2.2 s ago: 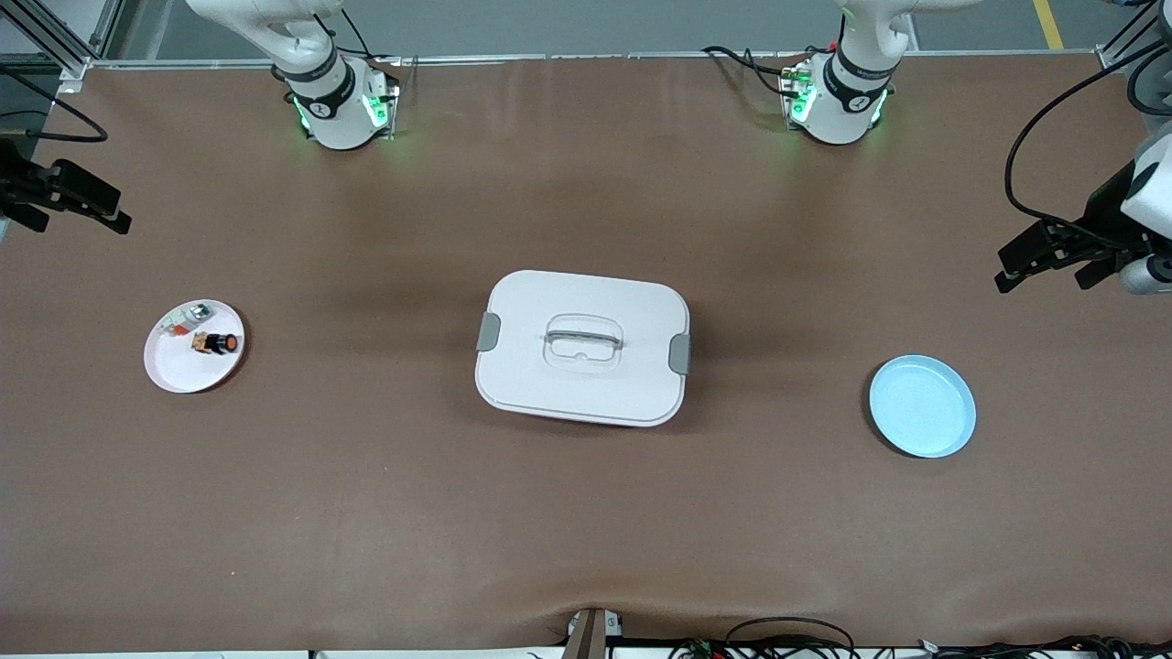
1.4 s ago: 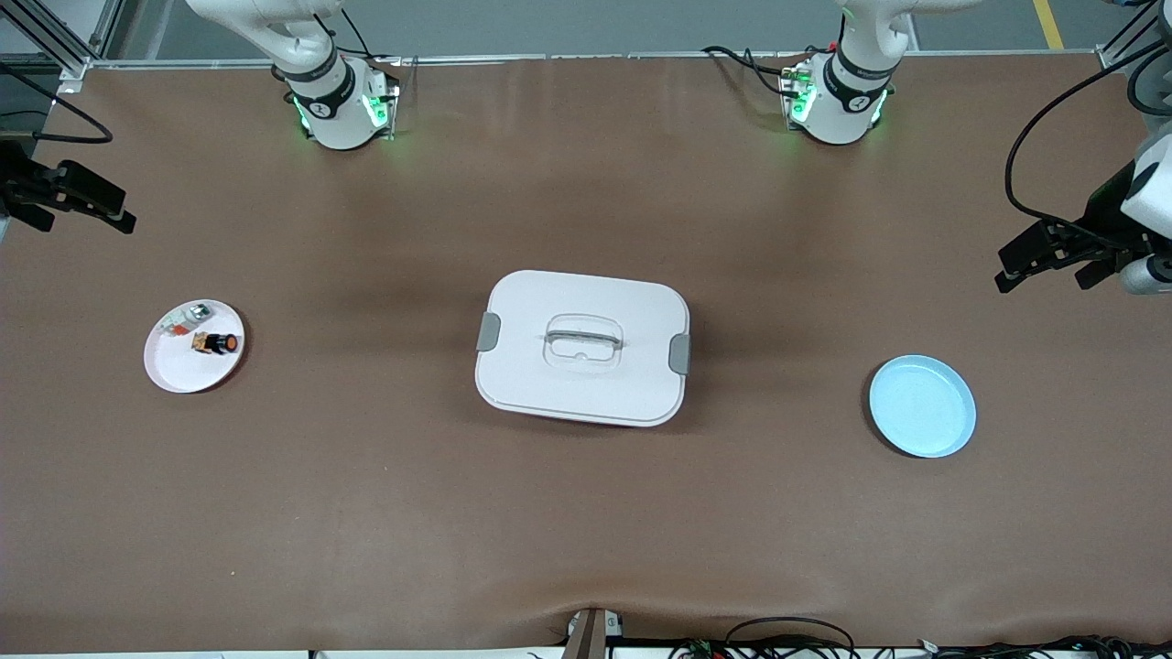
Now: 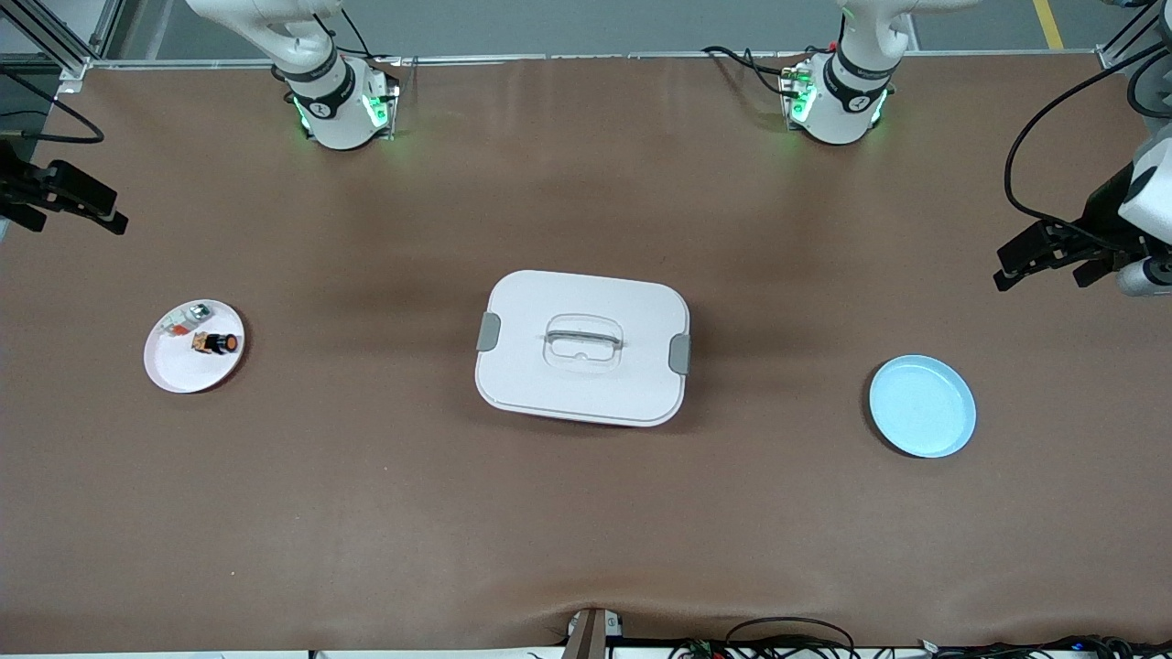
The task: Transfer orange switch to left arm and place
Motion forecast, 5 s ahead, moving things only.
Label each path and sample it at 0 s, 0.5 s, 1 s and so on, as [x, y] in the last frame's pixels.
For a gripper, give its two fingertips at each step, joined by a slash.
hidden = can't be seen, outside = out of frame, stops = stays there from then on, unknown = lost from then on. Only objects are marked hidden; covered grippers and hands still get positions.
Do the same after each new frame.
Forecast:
robot's right gripper: [46, 225]/[122, 228] [34, 229]/[108, 234] [80, 288]/[148, 295] [89, 320]/[151, 326] [113, 324]/[165, 326] [149, 333]/[198, 332] [162, 348]/[210, 345] [172, 348]/[217, 346] [183, 344]/[227, 343] [192, 344]/[235, 341] [194, 344]/[234, 342]

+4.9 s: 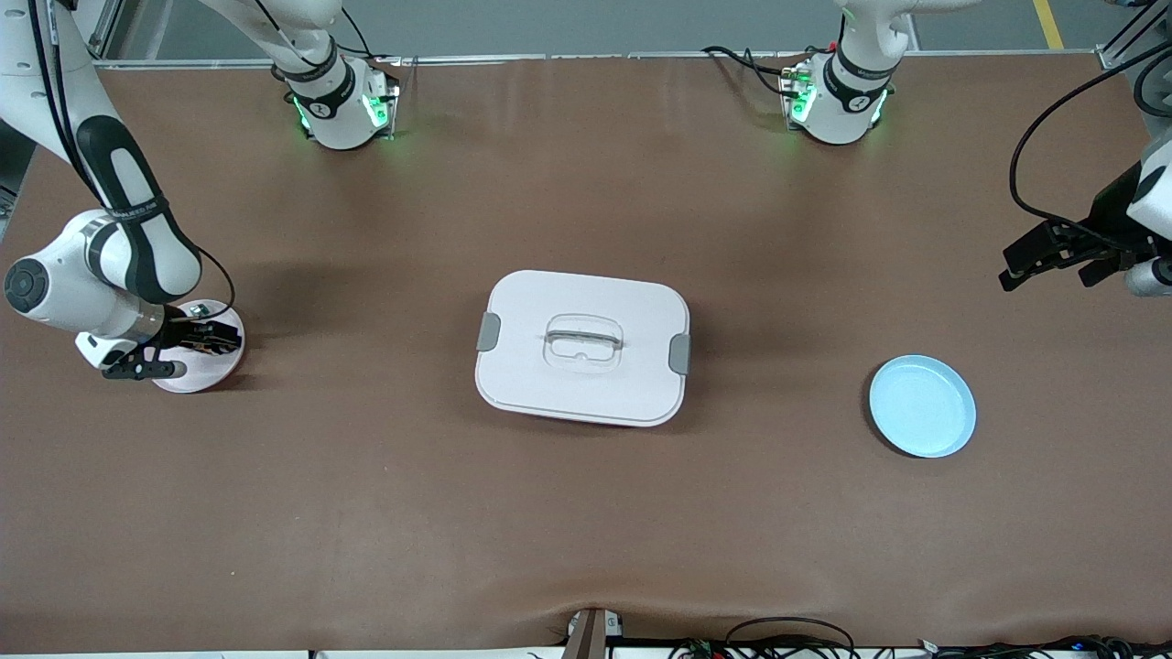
orange and black switch: [214, 342] [213, 340] [199, 334] [191, 328] [214, 323] [253, 319] [316, 315] [369, 307] [421, 312] [485, 334] [545, 340]
robot's left gripper: [1006, 285]/[1079, 281] [1004, 286]/[1077, 282] [1005, 286]/[1078, 282] [1006, 286]/[1079, 282] [1007, 286]/[1081, 282] [975, 281]/[1045, 282] [900, 257]/[960, 270] [790, 251]/[845, 261] [684, 259]/[737, 272] [621, 264]/[668, 276] [573, 273]/[622, 287]
robot's right gripper: [193, 344]/[235, 342] [200, 344]/[232, 342] [182, 336]/[214, 334] [160, 326]/[193, 329] [190, 313]/[222, 324] [239, 307]/[269, 325] [304, 300]/[331, 327] [377, 287]/[402, 320] [418, 289]/[438, 327] [481, 315]/[493, 360] [559, 326]/[565, 373]

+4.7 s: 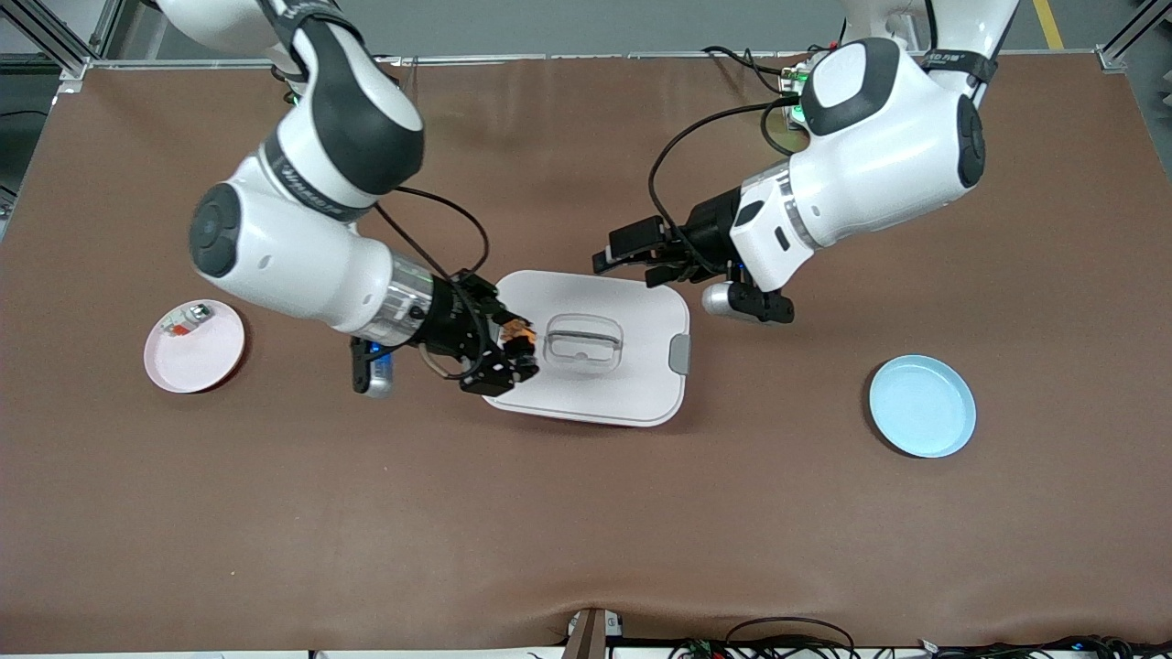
orange and black switch: [516, 346] [569, 336] [595, 332] [598, 335] [595, 339] [597, 342] [603, 345] [615, 347] [686, 335] [802, 320] [938, 294]
robot's left gripper: [597, 265]/[645, 278] [569, 287]/[618, 303] [589, 318]/[634, 343] [573, 316]/[618, 340] [572, 318]/[616, 342] [574, 325]/[596, 339] [575, 327]/[591, 337] [592, 331]/[609, 341] [659, 318]/[677, 330] [780, 307]/[800, 317] [919, 282]/[945, 287]
robot's right gripper: [519, 327]/[528, 374] [581, 312]/[589, 359] [600, 296]/[608, 345] [605, 298]/[610, 348] [602, 305]/[605, 355] [599, 313]/[602, 363] [600, 314]/[602, 364] [588, 309]/[590, 376] [492, 317]/[508, 380] [387, 321]/[419, 374] [278, 313]/[327, 349]

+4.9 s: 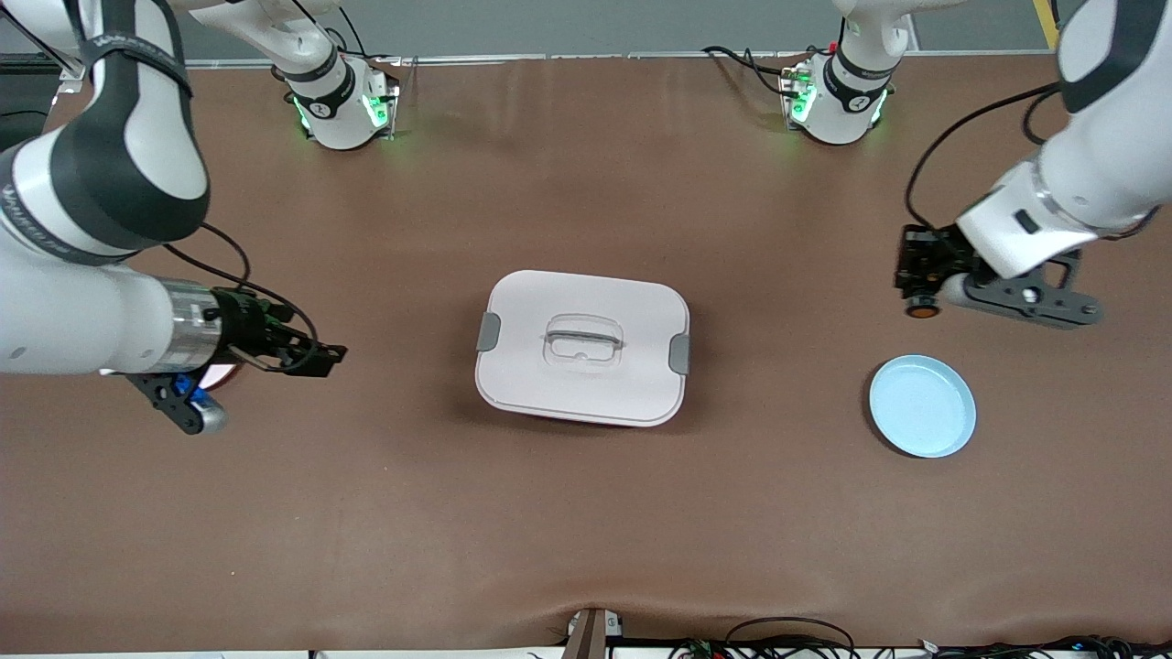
orange and black switch: [921, 293] [1067, 304] [1074, 318] [1055, 356] [994, 389] [956, 402] [934, 408] [925, 407] stops
robot's left gripper: [901, 282]/[927, 287] [1037, 296]/[1062, 295] [1048, 317]/[1068, 304] [1049, 362]/[1054, 340] [986, 398]/[987, 378] [945, 420]/[944, 401] [927, 419]/[926, 401] [919, 419]/[918, 401] [914, 416]/[913, 399] [913, 417]/[913, 399] [912, 435]/[912, 388]
robot's right gripper: [291, 315]/[338, 351] [198, 318]/[254, 344] [152, 327]/[215, 341] [126, 327]/[193, 332] [119, 326]/[187, 330] [116, 325]/[184, 330] [112, 326]/[180, 330] [105, 330]/[172, 335] [106, 333]/[174, 337] [66, 301]/[139, 312] [59, 284]/[132, 295]

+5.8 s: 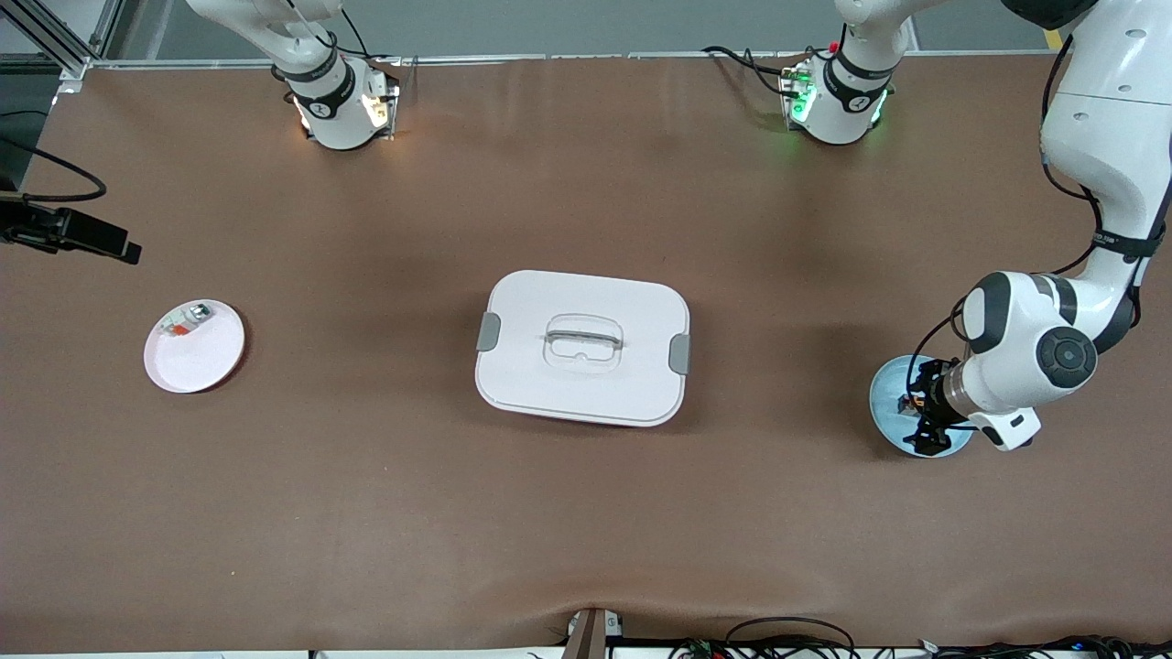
robot's left gripper: [910, 439]/[912, 392] [897, 433]/[926, 399] [889, 419]/[936, 411] [911, 410]/[962, 403] [952, 392]/[1010, 383] [993, 351]/[1057, 340] [1023, 306]/[1096, 294] [1041, 279]/[1120, 271] stops
robot's right gripper: [63, 245]/[137, 255] [71, 234]/[145, 243] [73, 227]/[145, 236] [67, 214]/[137, 225] [77, 203]/[145, 212] [76, 200]/[144, 209] [58, 192]/[131, 200] [66, 195]/[141, 201] stops

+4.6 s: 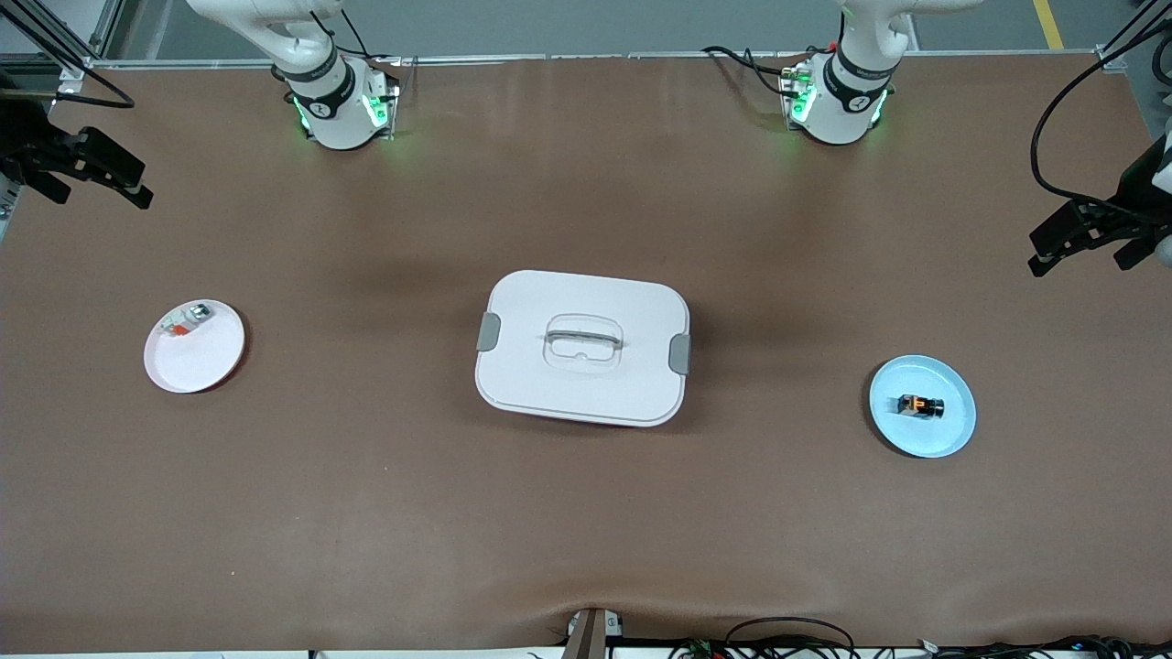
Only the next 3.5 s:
robot's left gripper: [1035, 271]/[1114, 265] [1041, 271]/[1120, 265] [1057, 256]/[1138, 249] [1023, 247]/[1101, 243] [1012, 242]/[1090, 239] stops

